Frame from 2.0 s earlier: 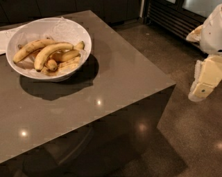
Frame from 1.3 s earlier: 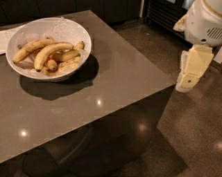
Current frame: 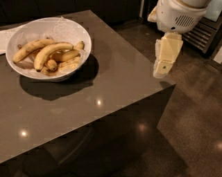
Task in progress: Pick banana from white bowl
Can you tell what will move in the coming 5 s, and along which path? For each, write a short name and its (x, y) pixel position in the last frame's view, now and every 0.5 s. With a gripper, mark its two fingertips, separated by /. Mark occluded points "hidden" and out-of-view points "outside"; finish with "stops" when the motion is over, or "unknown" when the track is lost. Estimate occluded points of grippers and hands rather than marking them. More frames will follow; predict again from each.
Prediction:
robot gripper: (159, 76)/(149, 19) (144, 70)/(133, 17) (137, 66)/(126, 15) (130, 60)/(117, 11) (118, 53)/(103, 6) (110, 49)/(93, 3) (98, 47)/(79, 4) (83, 46)/(64, 8) (74, 46)/(57, 15) (73, 49)/(57, 21) (71, 52)/(58, 31)

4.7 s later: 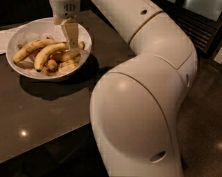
curved yellow banana: (52, 51) (52, 51) (52, 51) (52, 51) (52, 52) (52, 52) (51, 52) (50, 54) (51, 52) (53, 47) (52, 45)
robot gripper: (73, 50)/(57, 24) (71, 52)/(58, 32) (71, 53)/(59, 36) (70, 55)/(58, 37) (68, 57)/(56, 38) (67, 57)/(57, 41) (65, 52)/(59, 43) (64, 55)/(59, 45) (63, 51)/(59, 42) (63, 45)/(59, 36) (62, 41)/(58, 32)

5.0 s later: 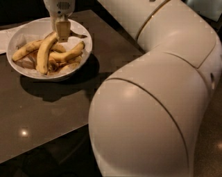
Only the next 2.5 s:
curved yellow banana: (52, 45) (54, 42) (54, 40) (58, 38) (66, 38) (75, 39)
robot gripper: (62, 41)/(58, 32) (65, 39)/(60, 30) (66, 36)/(62, 27) (70, 35)/(66, 26) (79, 37)/(76, 27) (89, 38)/(86, 27)

